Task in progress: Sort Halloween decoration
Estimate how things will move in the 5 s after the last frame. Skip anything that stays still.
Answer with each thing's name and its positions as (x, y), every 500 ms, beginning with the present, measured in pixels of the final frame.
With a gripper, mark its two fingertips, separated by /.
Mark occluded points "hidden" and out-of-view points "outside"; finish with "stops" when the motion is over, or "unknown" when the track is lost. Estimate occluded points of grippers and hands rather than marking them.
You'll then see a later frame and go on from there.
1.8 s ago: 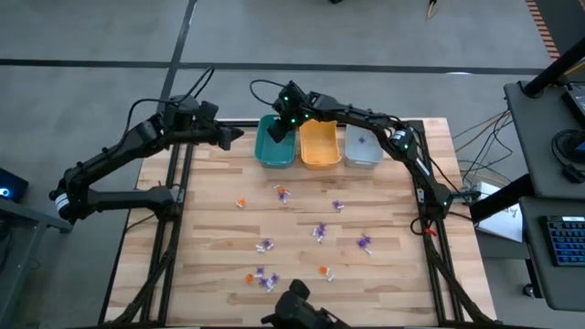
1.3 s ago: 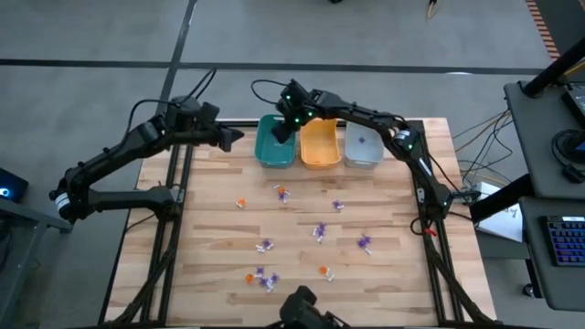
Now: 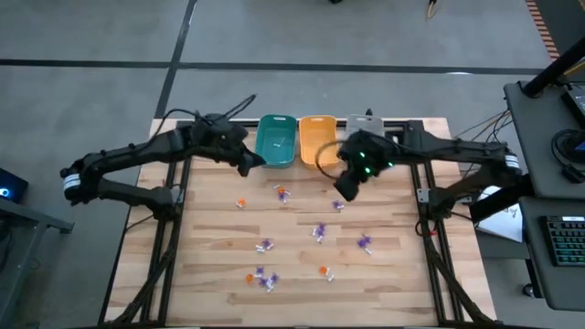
purple toy spider: (267, 244) (267, 244) (267, 244) (267, 244) hidden hidden hidden hidden hidden hidden (264, 231)
robot's left gripper: (264, 161)/(266, 163) (271, 199)/(273, 201) (268, 222)/(272, 225) (262, 232)/(269, 237) (262, 238)/(267, 243) (266, 241)/(266, 241) (270, 243)/(270, 243) (269, 242)/(269, 242) (268, 233)/(268, 233) (261, 229)/(261, 229) (264, 225)/(265, 233)
robot's right gripper: (335, 185)/(338, 182) (351, 207)/(353, 205) (352, 217)/(354, 215) (341, 213)/(343, 211) (340, 210)/(342, 208) stops

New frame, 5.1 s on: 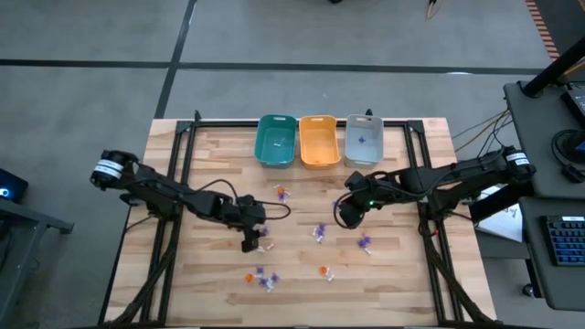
purple toy spider: (264, 231) (265, 230) (266, 229) (267, 228) (276, 217) hidden hidden hidden hidden hidden (354, 149)
robot's left gripper: (264, 224)/(265, 235) (263, 225)/(265, 233) (265, 229)/(265, 229) (267, 228)/(267, 228) (276, 215)/(276, 215) (284, 163)/(284, 163) (298, 124)/(298, 124) (328, 119)/(328, 119) (351, 125)/(351, 125) (357, 133)/(357, 134) (347, 120)/(349, 124)
robot's right gripper: (339, 206)/(341, 204) (339, 207)/(341, 204) (339, 207)/(341, 204) (339, 207)/(341, 204) (339, 206)/(341, 204) (331, 172)/(333, 170) (342, 129)/(345, 127) (352, 117)/(355, 115) (365, 109)/(368, 108) (364, 111)/(366, 110) (360, 114)/(363, 113)

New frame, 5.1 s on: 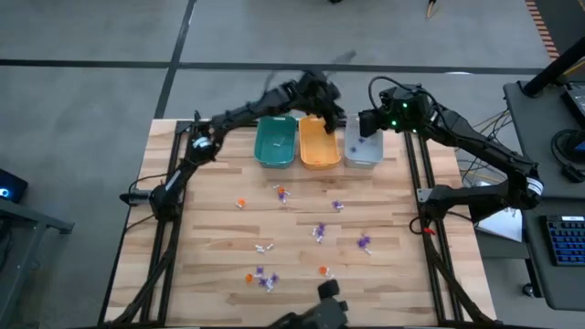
robot's left gripper: (342, 110)/(344, 114) (295, 80)/(296, 83) (276, 81)/(276, 82) (262, 113)/(261, 114) (260, 140)/(261, 142) (262, 151)/(262, 152) (266, 150)/(266, 151) (269, 148)/(268, 149) (275, 148)/(275, 149) stops
robot's right gripper: (359, 114)/(361, 113) (342, 116)/(345, 115) (323, 120)/(325, 119) (327, 139)/(328, 138) (330, 183)/(331, 181) (342, 203)/(343, 200) (348, 214)/(348, 211) (343, 207)/(343, 200) (341, 209)/(341, 203) stops

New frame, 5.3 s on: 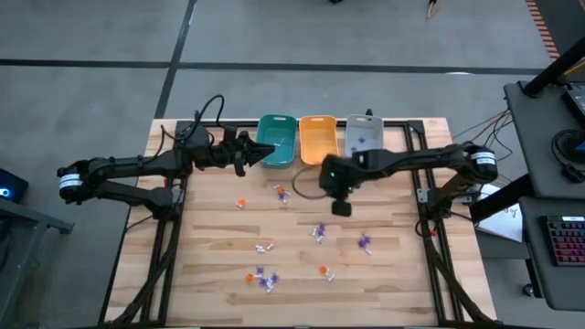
robot's left gripper: (275, 148)/(275, 149) (266, 134)/(265, 135) (253, 129)/(252, 130) (254, 129)/(253, 130) (257, 132)/(256, 133) (263, 165)/(263, 166) (238, 194)/(240, 194) (240, 195)/(242, 195) (242, 195)/(245, 196) (239, 199)/(245, 201) (238, 200)/(245, 203)
robot's right gripper: (327, 194)/(327, 194) (291, 147)/(291, 147) (276, 140)/(276, 140) (274, 144)/(274, 143) (275, 145)/(278, 140) (305, 151)/(307, 147) (318, 151)/(319, 148) (321, 154)/(321, 150) (320, 172)/(320, 168) (321, 174)/(321, 170) (320, 179)/(320, 176)

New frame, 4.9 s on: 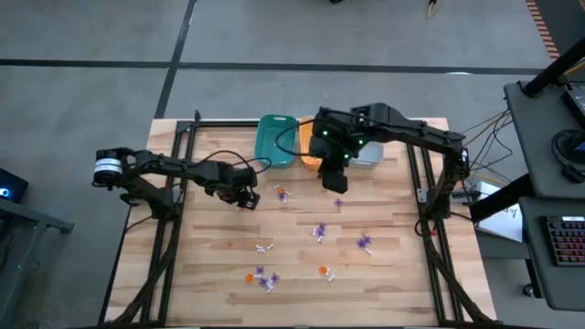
robot's left gripper: (238, 201)/(245, 203) (240, 198)/(246, 201) (240, 200)/(247, 203) (242, 201)/(246, 202) (249, 196)/(253, 198) (267, 182)/(270, 184) (291, 155)/(294, 158) (308, 145)/(311, 148) (312, 138)/(315, 141) (317, 140)/(319, 143) (315, 145)/(316, 149)
robot's right gripper: (320, 178)/(320, 174) (320, 180)/(321, 177) (320, 180)/(320, 177) (321, 182)/(321, 179) (321, 182)/(321, 179) (327, 179)/(327, 176) (331, 172)/(330, 169) (339, 160)/(339, 156) stops

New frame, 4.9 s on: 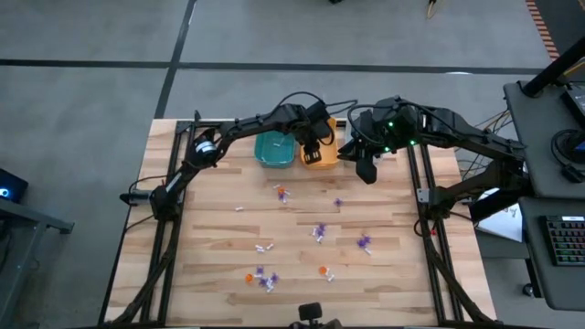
robot's left gripper: (315, 145)/(316, 148) (312, 150)/(313, 154) (312, 150)/(313, 154) (312, 149)/(314, 155) (313, 142)/(315, 148) (305, 127)/(307, 133) (281, 131)/(284, 137) (259, 153)/(262, 157) (247, 173)/(250, 176) stops
robot's right gripper: (338, 157)/(339, 153) (338, 155)/(339, 152) (338, 155)/(339, 152) (338, 155)/(339, 152) (338, 155)/(339, 152) (340, 156)/(341, 154) (336, 167)/(338, 165) (326, 186)/(328, 184) (337, 203)/(339, 200) (337, 204)/(342, 198) (338, 210)/(344, 201)

